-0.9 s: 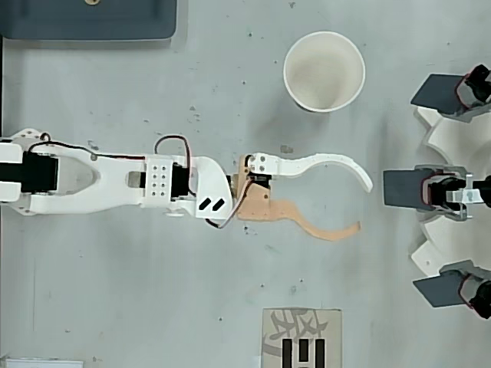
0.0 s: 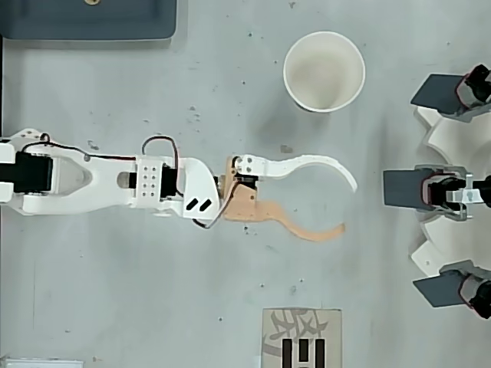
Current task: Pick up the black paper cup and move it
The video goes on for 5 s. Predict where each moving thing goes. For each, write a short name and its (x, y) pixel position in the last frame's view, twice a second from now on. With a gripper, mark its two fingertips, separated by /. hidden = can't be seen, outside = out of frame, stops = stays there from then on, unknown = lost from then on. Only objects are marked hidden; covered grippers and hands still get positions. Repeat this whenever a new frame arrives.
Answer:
gripper: (323, 199)/(323, 191) (298, 197)/(299, 186) (268, 195)/(269, 173) (234, 192)/(237, 148) (223, 170)/(221, 114) (231, 159)/(226, 101) (271, 134)/(261, 76) (300, 120)/(289, 63) (317, 106)/(303, 50) (327, 92)/(311, 37) (331, 87)/(318, 42)

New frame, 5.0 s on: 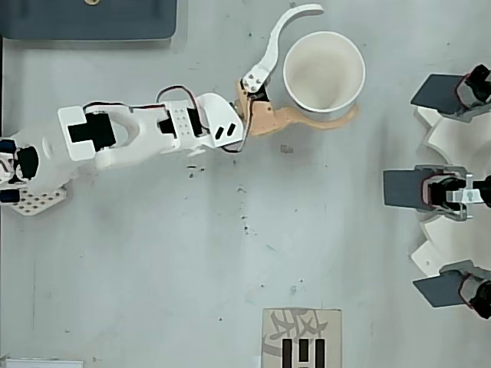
paper cup with white interior: (324, 73) (326, 77) (328, 82) (317, 85) (296, 91) (271, 108) (252, 129) (244, 160) (271, 176) (302, 183) (320, 186)
gripper: (331, 87)/(318, 42) (332, 86)/(324, 58) (331, 87)/(328, 75) (325, 87)/(322, 77) (303, 90)/(300, 81) (274, 117)/(271, 108) (257, 137)/(255, 127) (248, 168)/(248, 159) (271, 175)/(271, 166) (306, 187)/(306, 178) (320, 187)/(321, 178)

